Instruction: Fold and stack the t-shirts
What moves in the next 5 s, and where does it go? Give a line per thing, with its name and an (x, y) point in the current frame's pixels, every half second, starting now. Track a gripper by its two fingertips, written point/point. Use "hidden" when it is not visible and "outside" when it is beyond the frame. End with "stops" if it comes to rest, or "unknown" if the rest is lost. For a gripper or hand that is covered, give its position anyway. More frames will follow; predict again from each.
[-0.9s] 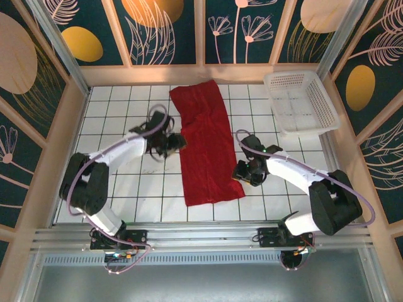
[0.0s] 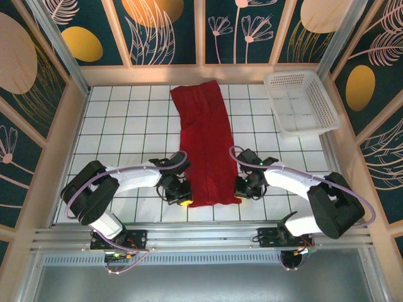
red t-shirt: (207, 146) (206, 144) (205, 131) (205, 125) (205, 125) (205, 125) (208, 141) (210, 136) (211, 130) stops
robot's left gripper: (190, 203)/(190, 203) (191, 198)/(191, 198) (191, 147)/(191, 147) (184, 131)/(186, 128) (176, 159)/(184, 151) (186, 162)/(188, 159) (186, 173)/(186, 172) (189, 163)/(189, 162) (191, 111)/(191, 111) (185, 110)/(191, 100) (177, 142)/(182, 133)
robot's right gripper: (238, 196)/(238, 196) (236, 193)/(236, 193) (232, 144)/(232, 144) (229, 125)/(231, 126) (232, 142)/(243, 148) (230, 155)/(234, 158) (231, 172)/(231, 172) (234, 166)/(234, 166) (234, 118)/(235, 118) (231, 101)/(239, 107) (242, 129)/(250, 134)

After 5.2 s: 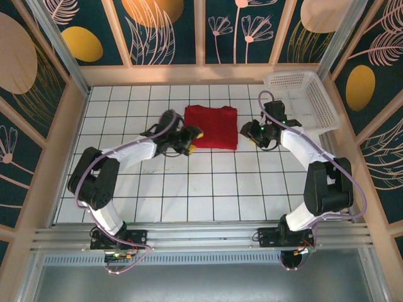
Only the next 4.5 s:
red t-shirt: (211, 128) (211, 127) (194, 123) (124, 106) (115, 107) stops
robot's left gripper: (195, 147)/(201, 136) (217, 150)/(220, 137) (211, 140)/(211, 140) (134, 120)/(134, 120) (119, 124)/(119, 123) (115, 126)/(122, 109) (98, 150)/(117, 138) (104, 138)/(125, 131) (100, 140)/(122, 133) (101, 140)/(123, 133)
robot's right gripper: (242, 133)/(250, 139) (244, 127)/(251, 133) (245, 131)/(252, 137) (245, 131)/(252, 137) (242, 132)/(250, 138) (245, 116)/(262, 126) (274, 143)/(297, 149) (275, 134)/(296, 139) stops

